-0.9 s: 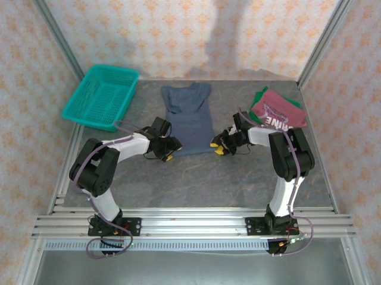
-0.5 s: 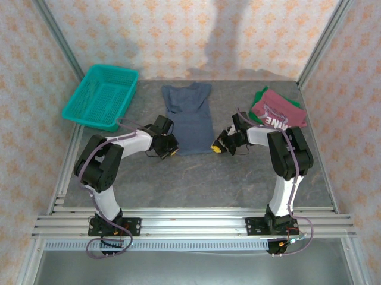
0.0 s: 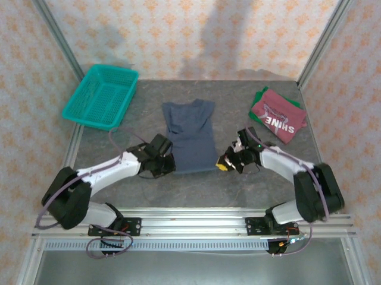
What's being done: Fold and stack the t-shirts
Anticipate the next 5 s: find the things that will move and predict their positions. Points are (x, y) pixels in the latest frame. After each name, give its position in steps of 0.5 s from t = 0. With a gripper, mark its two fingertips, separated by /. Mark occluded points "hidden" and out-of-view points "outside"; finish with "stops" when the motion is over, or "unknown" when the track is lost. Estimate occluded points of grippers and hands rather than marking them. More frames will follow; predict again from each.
blue t-shirt: (190, 137) (192, 142) (191, 136) (191, 130) (191, 129) (192, 128) (192, 128) (194, 127) (203, 121) (213, 116) (227, 109)
robot's left gripper: (173, 169)/(173, 169) (171, 167)/(171, 167) (173, 132)/(173, 132) (172, 119)/(172, 119) (170, 109)/(177, 102) (133, 78)/(149, 66) (128, 134)/(146, 125) (104, 139)/(127, 130) (100, 129)/(124, 120) (105, 128)/(128, 119) (110, 126)/(132, 118)
robot's right gripper: (218, 165)/(218, 165) (219, 164)/(219, 164) (217, 128)/(217, 128) (215, 120)/(216, 120) (214, 103)/(219, 109) (223, 100)/(237, 110) (214, 117)/(229, 126) (203, 113)/(217, 119) (200, 120)/(209, 121) (210, 118)/(211, 117) (235, 83)/(236, 83)

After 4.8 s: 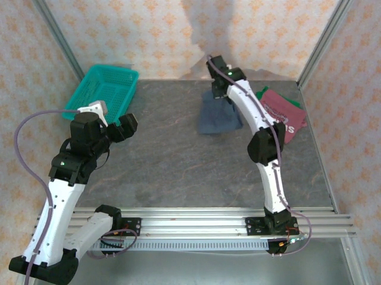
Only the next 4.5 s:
blue t-shirt: (219, 112) (240, 104) (261, 95) (268, 107) (273, 110) (275, 110) stops
robot's left gripper: (109, 125)/(131, 117) (111, 126)/(133, 119) (111, 126)/(133, 119) (110, 129)/(132, 121) (107, 133)/(130, 125) (104, 137)/(127, 129) (102, 136)/(126, 129) (93, 145)/(115, 135) (102, 144)/(122, 138) (113, 136)/(133, 133)
robot's right gripper: (226, 93)/(227, 92) (238, 81)/(239, 81) (264, 71)/(265, 71) (285, 95)/(286, 96) (296, 105)/(297, 105) (298, 107)/(298, 107) (292, 102)/(307, 115) (248, 129)/(267, 135) (259, 123)/(279, 129) (262, 132)/(283, 139)

